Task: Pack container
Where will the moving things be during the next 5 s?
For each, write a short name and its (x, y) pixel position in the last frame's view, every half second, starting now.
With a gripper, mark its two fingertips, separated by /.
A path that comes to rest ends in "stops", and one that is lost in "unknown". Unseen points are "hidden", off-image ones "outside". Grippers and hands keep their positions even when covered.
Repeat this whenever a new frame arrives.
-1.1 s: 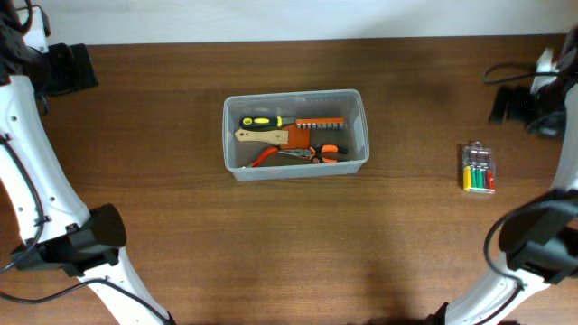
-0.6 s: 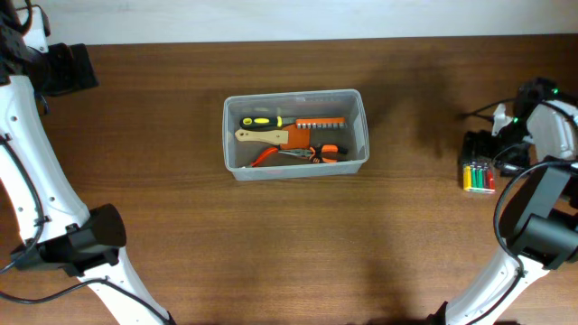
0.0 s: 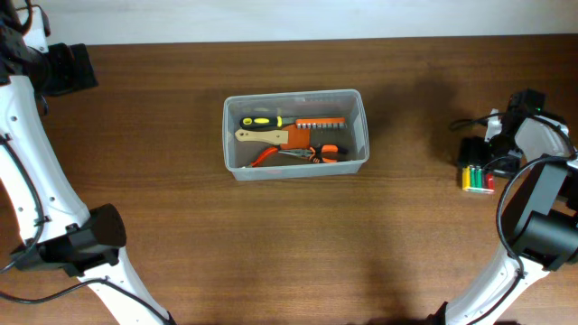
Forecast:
clear case of colorful screwdrivers: (479, 169) (479, 168) (477, 146) (372, 106) (303, 141) (292, 152) stops
robot's right gripper: (459, 165)/(492, 173) (465, 164)/(487, 170) (462, 147)/(483, 156) (340, 76)/(361, 63) (278, 159)/(282, 140) (286, 148)/(299, 110) (359, 82)/(405, 38) (421, 89)/(493, 54) (485, 104)/(576, 93) (536, 181)/outside (434, 205)/(487, 208)

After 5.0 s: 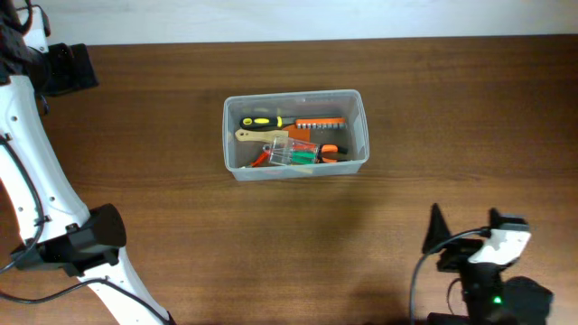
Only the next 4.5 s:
robot's left gripper: (37, 90)/(92, 76) (37, 90)/(92, 76) (37, 90)/(92, 76) (37, 90)/(92, 76) (87, 151)/(148, 145) (84, 189)/(148, 181) (137, 224)/(186, 220) (149, 228)/(195, 225) stops
robot's right gripper: (434, 205)/(487, 208) (412, 217)/(457, 220) stops

